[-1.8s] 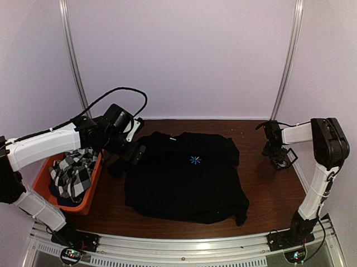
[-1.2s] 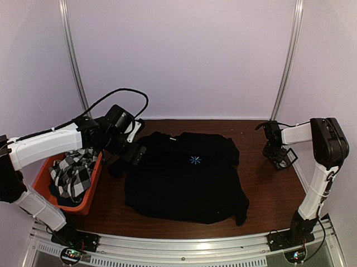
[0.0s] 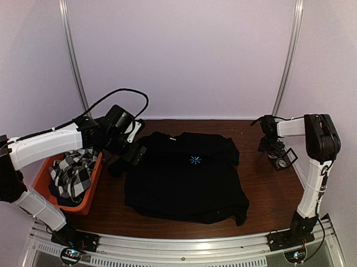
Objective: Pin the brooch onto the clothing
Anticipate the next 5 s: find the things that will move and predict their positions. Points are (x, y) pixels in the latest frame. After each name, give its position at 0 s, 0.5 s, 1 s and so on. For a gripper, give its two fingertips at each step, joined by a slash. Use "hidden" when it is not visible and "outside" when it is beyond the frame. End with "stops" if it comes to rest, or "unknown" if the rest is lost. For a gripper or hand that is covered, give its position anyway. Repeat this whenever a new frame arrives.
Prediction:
right gripper: (262, 155)/(276, 157) (261, 155)/(276, 156) (261, 153)/(276, 155) (262, 153)/(277, 156) (263, 154)/(277, 157) (265, 155)/(276, 157) (267, 155)/(276, 158) (267, 155)/(275, 158) (265, 155)/(274, 158) (254, 156)/(267, 159) (250, 160)/(266, 162)

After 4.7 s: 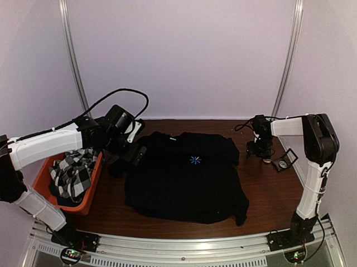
right gripper: (248, 157)/(264, 159) (253, 160)/(267, 163) (258, 160)/(269, 165) (263, 160)/(271, 167) (264, 160)/(271, 166) (263, 159)/(270, 164) (263, 159)/(270, 164) (259, 160)/(266, 164) (257, 160)/(265, 165) (260, 159)/(268, 164) (259, 157)/(268, 162)

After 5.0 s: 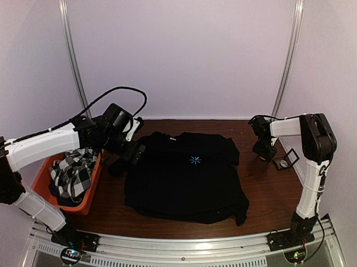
round yellow and grey brooch: (263, 158) (263, 157) (262, 157) (261, 157) (258, 157) (253, 160) (251, 166) (252, 172) stops
left gripper: (135, 164)/(143, 148) (135, 164)/(143, 148) (135, 164)/(143, 148) (135, 164)/(143, 148) (135, 164)/(144, 148) (143, 162)/(151, 145) (184, 156)/(191, 140) (226, 162)/(231, 146) (243, 167)/(247, 161) (243, 170)/(246, 166) (239, 172)/(243, 168)
right gripper: (259, 157)/(268, 162) (259, 156)/(268, 161) (259, 156)/(267, 161) (258, 155)/(267, 160) (256, 154)/(264, 160) (249, 157)/(259, 163) (250, 160)/(260, 167) (254, 158)/(262, 166) (258, 167)/(266, 175) (256, 168)/(264, 175) (250, 166)/(259, 173)

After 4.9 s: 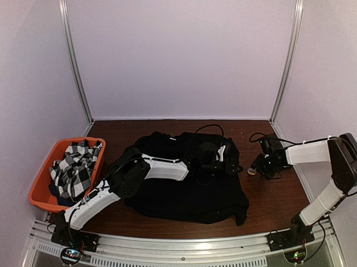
round yellow and grey brooch: (252, 172) (250, 171) (250, 171) (250, 172) (250, 172) (249, 172) (249, 172) (249, 172) (247, 172) (235, 168) (222, 164)
left gripper: (240, 172)/(243, 168) (236, 173)/(238, 165) (232, 173)/(234, 162) (229, 171)/(231, 159) (228, 170)/(229, 157) (224, 171)/(226, 160) (222, 172)/(224, 160) (220, 171)/(222, 159) (216, 168)/(218, 156) (201, 161)/(203, 148) (186, 154)/(188, 140)
right gripper: (251, 167)/(259, 174) (246, 162)/(256, 171) (247, 168)/(256, 173) (247, 169)/(256, 174) (244, 168)/(255, 174) (242, 169)/(254, 175) (242, 169)/(253, 175) (242, 170)/(253, 175) (241, 169)/(251, 175) (230, 165)/(239, 169) (219, 161)/(226, 165)

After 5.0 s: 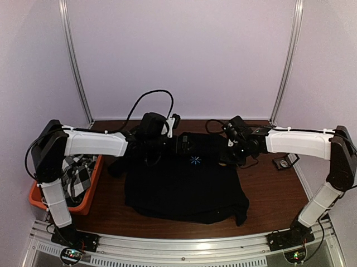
round yellow and grey brooch: (223, 164) (210, 169) (197, 175) (197, 170) (199, 162) (205, 152) (208, 148) (208, 150) (207, 151) (200, 161) (184, 186)
left gripper: (186, 154)/(188, 140) (183, 163)/(184, 152) (180, 171)/(180, 165) (183, 167)/(181, 161) (187, 158)/(183, 153) (198, 159)/(192, 155) (206, 161)/(199, 155) (210, 159)/(201, 150) (210, 158)/(200, 149) (204, 158)/(197, 149) (191, 159)/(190, 152)
right gripper: (220, 161)/(227, 165) (207, 166)/(214, 170) (194, 172)/(201, 176) (193, 167)/(199, 171) (197, 158)/(201, 164) (203, 149)/(207, 155) (206, 145)/(210, 152) (205, 147)/(210, 153) (205, 147)/(209, 154) (204, 148)/(210, 155) (206, 147)/(214, 156)

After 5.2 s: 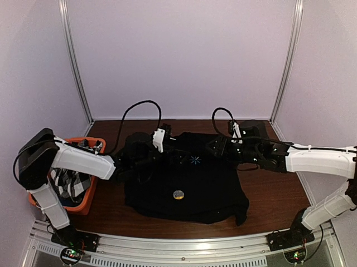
left gripper: (187, 159)/(188, 152) (175, 182)/(177, 175) (169, 199)/(171, 192) (167, 198)/(170, 191) (174, 199)/(176, 193) (174, 199)/(177, 193) (172, 199)/(176, 193) (170, 198)/(173, 192) (167, 198)/(170, 191) (170, 199)/(173, 193) (171, 200)/(175, 194)
right gripper: (206, 146)/(215, 156) (189, 170)/(198, 180) (178, 184)/(186, 193) (177, 185)/(186, 192) (179, 185)/(186, 192) (178, 185)/(185, 191) (179, 185)/(186, 191) (179, 183)/(187, 191) (179, 182)/(188, 190) (180, 186)/(188, 193) (181, 187)/(188, 194)

